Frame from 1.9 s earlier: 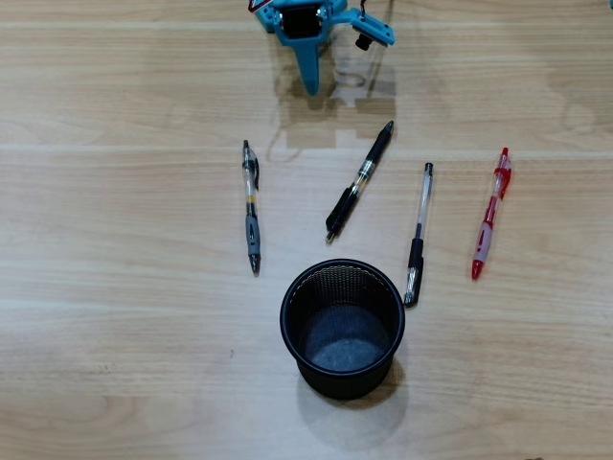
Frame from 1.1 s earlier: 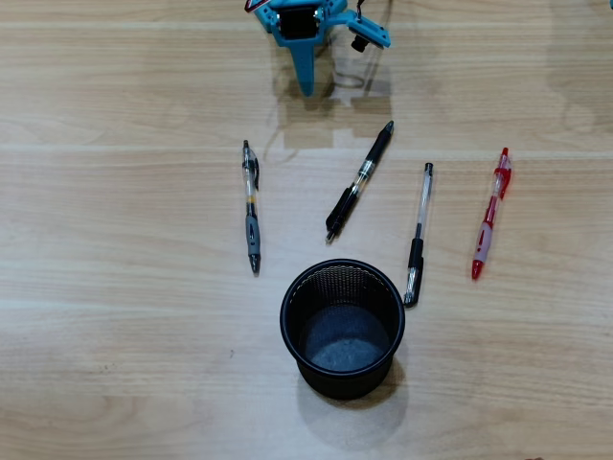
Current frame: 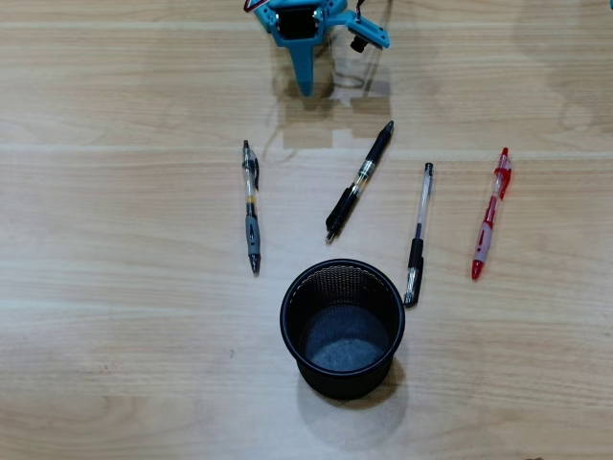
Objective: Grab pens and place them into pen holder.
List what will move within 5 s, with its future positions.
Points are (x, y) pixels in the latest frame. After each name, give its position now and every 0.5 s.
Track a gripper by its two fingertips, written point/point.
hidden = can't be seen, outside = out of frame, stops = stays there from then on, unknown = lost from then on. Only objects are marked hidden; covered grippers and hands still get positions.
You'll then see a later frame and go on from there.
blue robot gripper: (306, 95)/(306, 91) (302, 63)/(304, 61) (298, 48)/(304, 48) (287, 74)/(301, 75) (259, 120)/(286, 122) (231, 166)/(271, 168) (218, 195)/(265, 200) (227, 220)/(261, 220) (243, 209)/(256, 211) (243, 169)/(257, 171) (275, 116)/(295, 114)

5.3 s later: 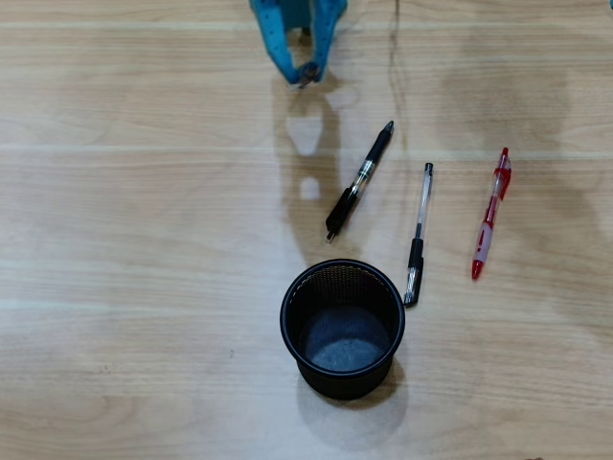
gray grip pen: (306, 75) (352, 134) (351, 202) (350, 270) (351, 314) (355, 323) (360, 332) (358, 340) (350, 346) stops
blue robot gripper: (294, 83)/(317, 80) (343, 141)/(369, 136) (342, 209)/(369, 205) (341, 278)/(369, 273) (340, 288)/(366, 284) (341, 210)/(361, 207) (342, 131)/(355, 131) (355, 91)/(365, 93) (371, 119)/(386, 121) (357, 153)/(382, 155) (345, 167)/(376, 172)

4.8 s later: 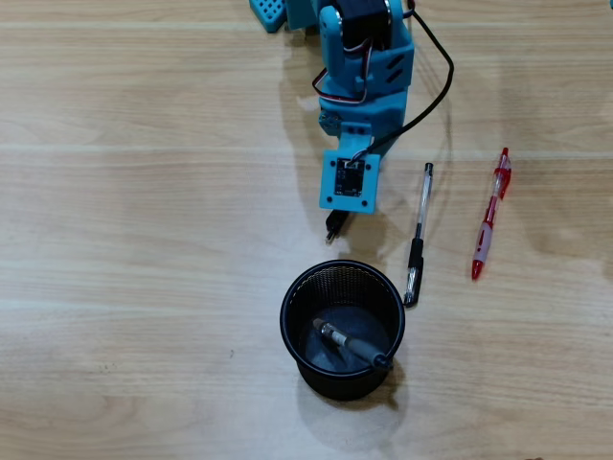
black retractable pen: (360, 181) (360, 181) (354, 179) hidden hidden hidden (373, 110) (398, 167) (391, 251) (385, 266) (372, 308)
blue robot gripper: (346, 163)/(377, 168) (343, 173)/(374, 179) (345, 179)/(370, 184) (354, 180)/(367, 185) (355, 160)/(371, 161) (355, 140)/(376, 138) (360, 123)/(385, 117) (383, 182)/(409, 178) (377, 264)/(402, 259) (373, 280)/(397, 274) (362, 258)/(393, 251)

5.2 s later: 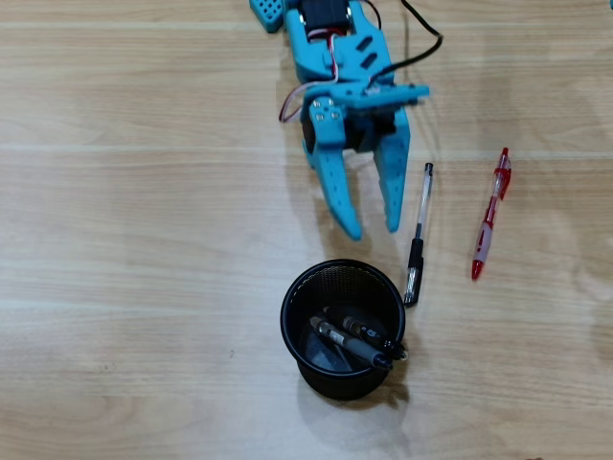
clear pen with black cap: (420, 236) (420, 236) (420, 236) (420, 236) (420, 236) (420, 236) (420, 236) (427, 238) (434, 236) (414, 188) (378, 113)
blue robot gripper: (356, 239)/(393, 231) (389, 146)/(406, 145) (408, 127)/(421, 127) (418, 158)/(435, 156) (424, 185)/(447, 183) (410, 201)/(443, 202) (402, 220)/(440, 218) (414, 225)/(438, 223) (427, 220)/(440, 218) (406, 177)/(421, 175) (370, 111)/(386, 109)

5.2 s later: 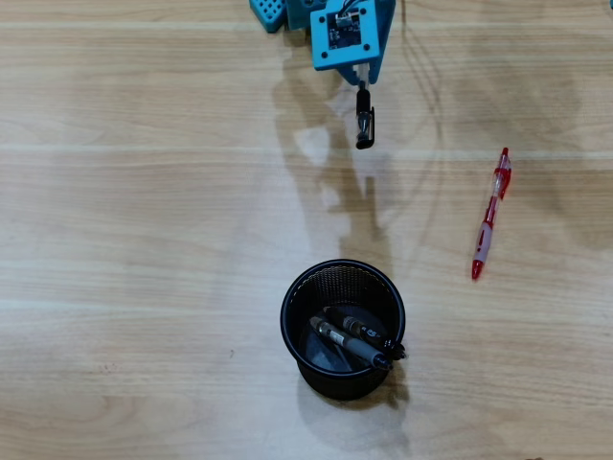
clear pen with black cap: (363, 82) (404, 84) (432, 101) (409, 180) (385, 259) (349, 328) (324, 349) stops
blue robot gripper: (355, 84)/(373, 82) (385, 101)/(405, 98) (404, 130)/(426, 126) (385, 203)/(407, 199) (365, 277)/(388, 273) (354, 293)/(386, 287) (391, 243)/(413, 239) (402, 129)/(413, 129) (424, 96)/(434, 96) (485, 108)/(494, 106) (505, 134)/(514, 131)

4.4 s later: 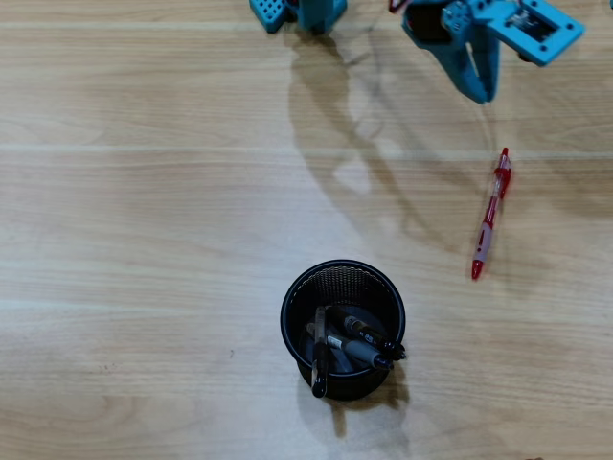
blue robot gripper: (481, 103)/(489, 101) (501, 129)/(510, 126) (521, 156)/(531, 151) (520, 179)/(534, 174) (491, 195)/(514, 191) (472, 204)/(508, 198) (457, 211)/(504, 204) (463, 209)/(511, 202) (484, 206)/(528, 198) (477, 216)/(512, 210) (491, 220)/(508, 217)

